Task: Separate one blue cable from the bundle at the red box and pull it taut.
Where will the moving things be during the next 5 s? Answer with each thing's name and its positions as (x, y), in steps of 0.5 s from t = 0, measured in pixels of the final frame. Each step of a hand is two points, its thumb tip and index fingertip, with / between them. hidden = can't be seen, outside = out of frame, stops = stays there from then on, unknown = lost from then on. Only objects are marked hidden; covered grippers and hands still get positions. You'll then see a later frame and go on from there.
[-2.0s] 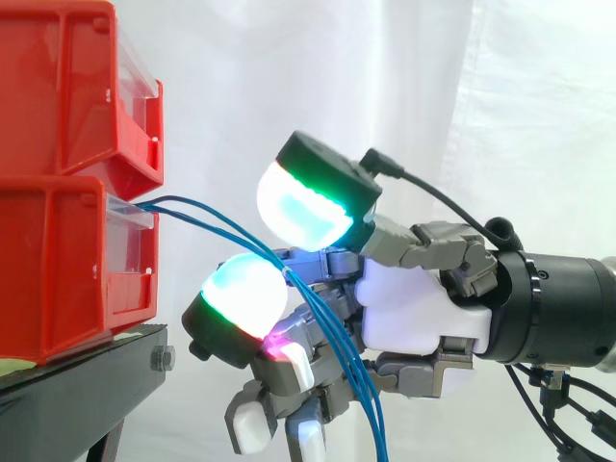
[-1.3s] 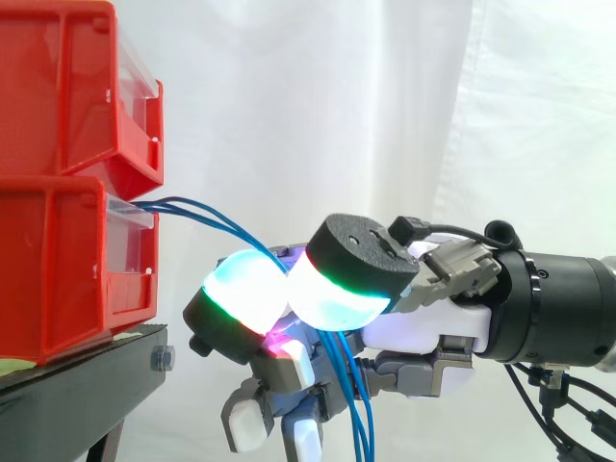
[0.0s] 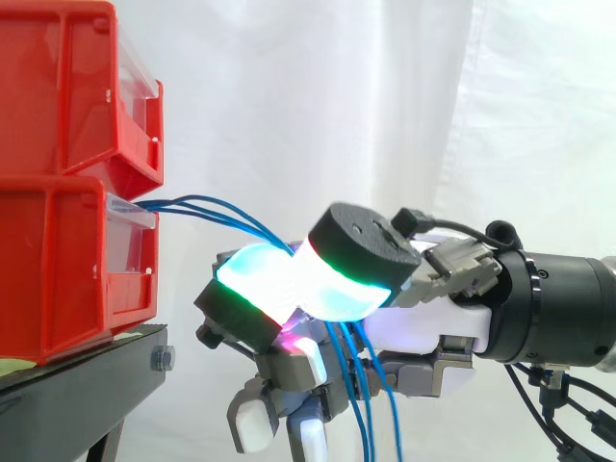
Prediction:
blue cable with white mark: (313, 279) (318, 284) (317, 286) (313, 287) (309, 278) (308, 270) (305, 268) (330, 260) (337, 261) (332, 265) (328, 267)
blue cable: (299, 277) (311, 281) (310, 285) (307, 287) (303, 274) (301, 263) (299, 259) (312, 256) (320, 260) (312, 271) (301, 281)
blue cable: (304, 279) (313, 284) (314, 286) (310, 287) (306, 277) (304, 268) (301, 264) (314, 261) (324, 261) (322, 265) (318, 268)
robot hand with glowing fingertips: (329, 295)/(266, 269) (309, 222)/(262, 275) (295, 240)/(261, 272) (304, 249)/(261, 272) (313, 247)/(267, 261) (321, 246)/(270, 253) (326, 252)/(269, 249) (348, 271)/(273, 243) (326, 232)/(270, 243) (343, 273)/(267, 251) (322, 252)/(268, 260)

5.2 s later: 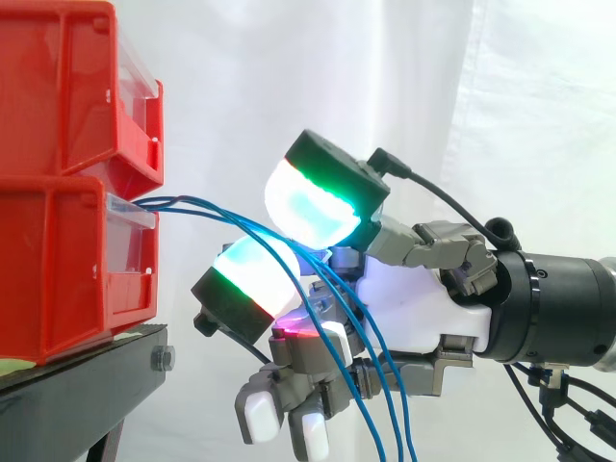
blue cable with white mark: (326, 268) (321, 273) (339, 257) (337, 263) (342, 268) (338, 282) (333, 298) (327, 291) (345, 303) (333, 285) (339, 276)
blue cable: (296, 284) (287, 283) (293, 286) (297, 291) (297, 292) (292, 297) (285, 303) stops
blue cable: (317, 269) (302, 271) (332, 257) (335, 263) (338, 266) (336, 295) (333, 331) (342, 303) (350, 304) (353, 308) (333, 300)
robot hand with glowing fingertips: (300, 220)/(269, 263) (327, 281)/(267, 267) (304, 209)/(284, 255) (313, 219)/(300, 269) (316, 228)/(306, 276) (346, 279)/(319, 310) (383, 340)/(335, 350) (350, 267)/(336, 330) (372, 291)/(332, 316) (381, 299)/(333, 309) (403, 336)/(338, 303)

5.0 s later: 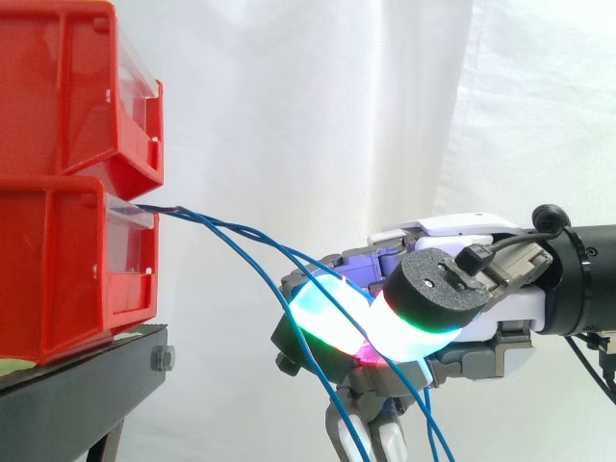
blue cable with white mark: (339, 276) (343, 278) (338, 277) (338, 280) (352, 277) (378, 259) (403, 242) (406, 254) (408, 266) (430, 243) (450, 234)
blue cable: (285, 304) (279, 305) (282, 306) (281, 306) (282, 307) (282, 307) (282, 307) (278, 309) (275, 310) (272, 311) (264, 313)
blue cable: (333, 300) (221, 301) (211, 302) stops
robot hand with glowing fingertips: (403, 336)/(338, 303) (371, 273)/(338, 302) (364, 259)/(336, 303) (359, 260)/(334, 304) (361, 259)/(337, 293) (370, 232)/(345, 267) (378, 206)/(353, 240) (393, 225)/(368, 260) (408, 244)/(384, 280) (428, 220)/(405, 258) (487, 217)/(466, 258)

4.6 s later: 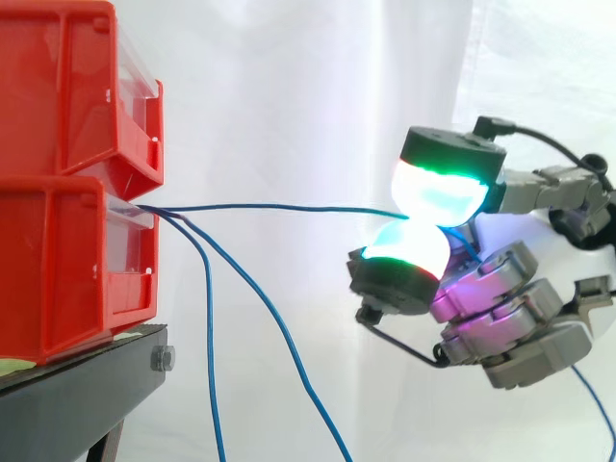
blue cable with white mark: (441, 227) (452, 236) (408, 244) (399, 252) stops
blue cable: (272, 311) (262, 314) (177, 311) (162, 310) stops
blue cable: (210, 303) (210, 303) (182, 304) stops
robot hand with glowing fingertips: (434, 203)/(411, 242) (500, 220)/(480, 262) (571, 256)/(551, 294) (596, 282)/(572, 316) (600, 291)/(574, 323) stops

